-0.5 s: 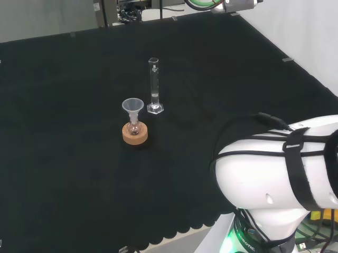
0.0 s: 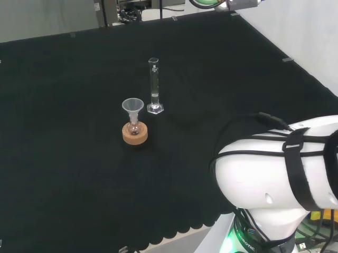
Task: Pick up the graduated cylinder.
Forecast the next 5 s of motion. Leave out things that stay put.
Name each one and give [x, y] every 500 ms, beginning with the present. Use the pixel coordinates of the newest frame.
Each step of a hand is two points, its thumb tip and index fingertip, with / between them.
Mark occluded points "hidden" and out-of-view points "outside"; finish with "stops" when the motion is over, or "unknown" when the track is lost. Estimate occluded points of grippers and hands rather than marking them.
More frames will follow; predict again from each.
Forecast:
white and black robot hand: outside outside outside [185, 14]/[191, 1] [180, 46]/[185, 26] [185, 40]/[188, 15] [181, 50]/[182, 25] [175, 67]/[175, 44] [168, 83]/[167, 62] [162, 87]/[160, 67] [157, 89]/[154, 69]

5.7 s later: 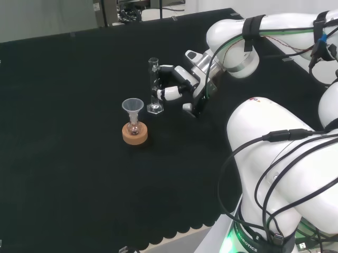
clear glass graduated cylinder: [155, 86] [155, 86] [155, 86] [155, 86] [155, 86] [156, 86] [158, 85] [158, 82] [155, 79] [156, 75] [160, 71]
white and black robot hand: [153, 91]/[150, 72] [152, 93]/[148, 74] [152, 93]/[148, 74] [152, 93]/[149, 75] [151, 93]/[148, 77] [151, 92]/[148, 79] [153, 88]/[151, 81] [151, 85]/[149, 78] [148, 83]/[147, 75] [148, 80]/[147, 71] [152, 77]/[151, 68]

